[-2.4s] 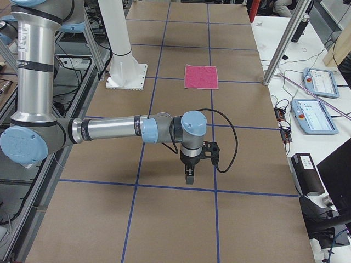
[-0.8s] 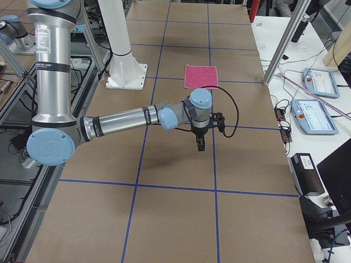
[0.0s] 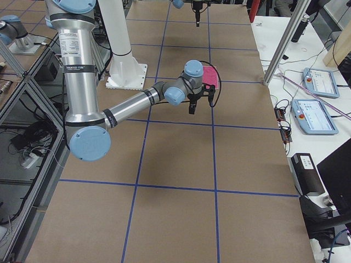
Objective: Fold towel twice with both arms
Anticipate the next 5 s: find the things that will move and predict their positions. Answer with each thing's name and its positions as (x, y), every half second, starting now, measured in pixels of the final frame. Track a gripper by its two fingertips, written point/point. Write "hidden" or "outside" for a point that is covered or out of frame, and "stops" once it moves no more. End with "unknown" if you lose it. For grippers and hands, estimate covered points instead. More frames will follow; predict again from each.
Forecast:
robot's left gripper: (197, 25)/(198, 28) (195, 37)/(198, 40) (190, 51)/(195, 53) (188, 59)/(193, 61) (188, 63)/(191, 64) (188, 65)/(190, 66) (187, 66)/(188, 66) stops
robot's right gripper: (196, 100)/(193, 113) (194, 85)/(188, 97) (191, 78)/(185, 89) (191, 77)/(185, 88) (191, 77)/(185, 88) (191, 78)/(185, 89) (190, 79)/(184, 89) (189, 80)/(183, 91) (190, 81)/(183, 90) (190, 82)/(184, 89) (188, 84)/(183, 90)

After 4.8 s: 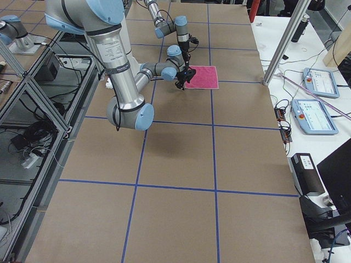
robot's right gripper: (188, 83)/(183, 90) (187, 85)/(184, 89) (187, 85)/(184, 89) (187, 85)/(184, 90) (188, 85)/(185, 89) (188, 85)/(185, 89) (186, 87)/(186, 87) (186, 86)/(186, 86) (184, 81)/(184, 81) (180, 77)/(180, 78) (184, 81)/(184, 81)

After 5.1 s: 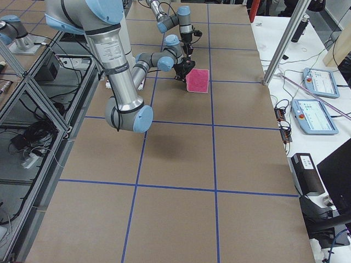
robot's left gripper: (189, 60)/(189, 60) (195, 62)/(195, 62) (199, 62)/(199, 62) (201, 64)/(201, 64) (202, 65)/(202, 65) (203, 66)/(203, 66) (204, 66)/(204, 66) (206, 66)/(206, 66) (210, 62)/(214, 64) (209, 62)/(214, 64) (203, 62)/(209, 64)
robot's right gripper: (185, 82)/(185, 82) (189, 83)/(189, 83) (193, 84)/(192, 85) (196, 85)/(196, 85) (199, 86)/(199, 86) (201, 86)/(200, 86) (202, 87)/(202, 87) (205, 86)/(203, 88) (210, 82)/(203, 91) (209, 82)/(203, 91) (207, 86)/(204, 96)

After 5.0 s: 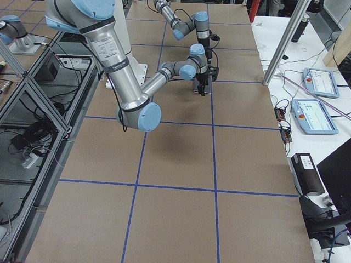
robot's left gripper: (203, 62)/(209, 64) (198, 63)/(203, 66) (196, 66)/(199, 68) (195, 68)/(197, 69) stops
robot's right gripper: (207, 86)/(203, 96) (208, 93)/(208, 104) (211, 100)/(213, 112) stops

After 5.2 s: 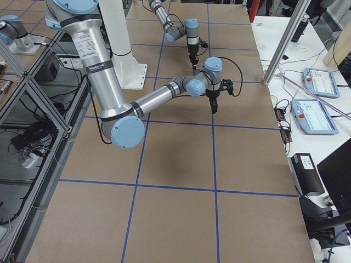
pink and grey towel: (202, 82) (201, 78) (199, 74) (198, 72) (198, 74) (198, 77) (199, 80) (201, 81) (202, 81) (204, 80) (206, 80)
robot's left gripper: (194, 69)/(194, 70) (194, 66)/(194, 66) (192, 59)/(192, 59) (193, 59)/(193, 59) (191, 64)/(191, 64) (192, 69)/(192, 69) (195, 74)/(195, 74) (198, 77)/(198, 77) (204, 75)/(204, 75) (208, 76)/(208, 76) (212, 74)/(212, 74)
robot's right gripper: (211, 101)/(214, 113) (210, 104)/(212, 115) (208, 117)/(212, 129) (207, 129)/(213, 142) stops

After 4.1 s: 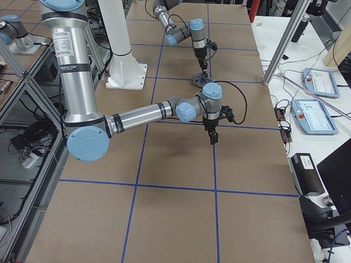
robot's left gripper: (205, 74)/(205, 74) (208, 76)/(208, 76) (214, 73)/(214, 73) (216, 71)/(216, 71) (210, 76)/(210, 76) (208, 78)/(208, 78) (208, 79)/(209, 80) (210, 81)/(212, 83) (207, 76)/(212, 81) (202, 58)/(204, 65) (201, 33)/(199, 40)
robot's right gripper: (207, 131)/(212, 143) (207, 130)/(213, 143) (207, 131)/(213, 143) (207, 130)/(213, 143) (207, 131)/(213, 143) (207, 131)/(213, 143) (207, 130)/(213, 143) (208, 130)/(213, 143) (207, 131)/(213, 144) (208, 141)/(214, 155) (202, 160)/(209, 176)

